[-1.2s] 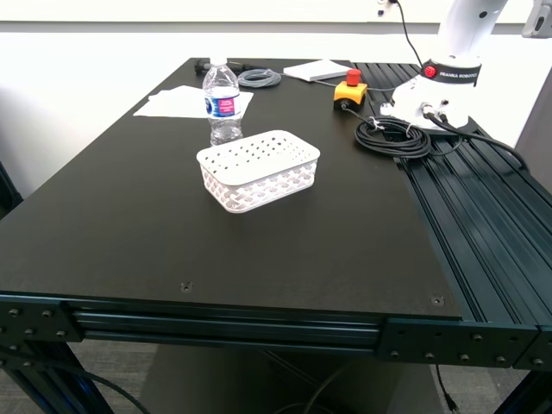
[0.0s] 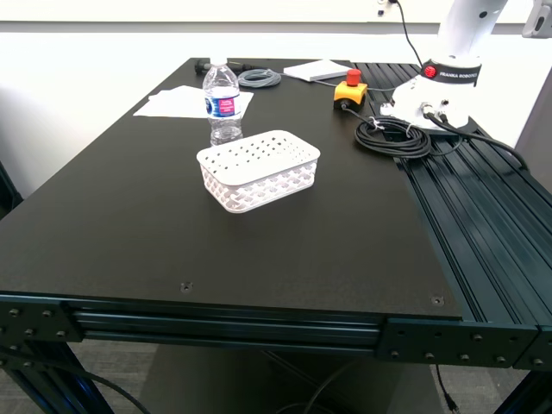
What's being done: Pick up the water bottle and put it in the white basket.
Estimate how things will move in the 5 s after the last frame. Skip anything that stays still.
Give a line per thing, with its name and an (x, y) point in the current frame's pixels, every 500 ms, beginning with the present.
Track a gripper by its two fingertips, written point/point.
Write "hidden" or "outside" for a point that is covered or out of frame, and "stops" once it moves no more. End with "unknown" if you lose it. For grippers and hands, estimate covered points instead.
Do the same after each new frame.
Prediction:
clear water bottle: (223, 104) (223, 104) (223, 104) (224, 104) (233, 104) (251, 106) (263, 111) (275, 117) (282, 120) stops
black robot gripper: outside outside outside (195, 77)/(208, 66) (231, 74)/(228, 68) (252, 70)/(250, 65) (265, 65)/(262, 61) (278, 60)/(274, 56) (286, 50)/(282, 46) (288, 32)/(285, 28) (290, 14)/(288, 9)

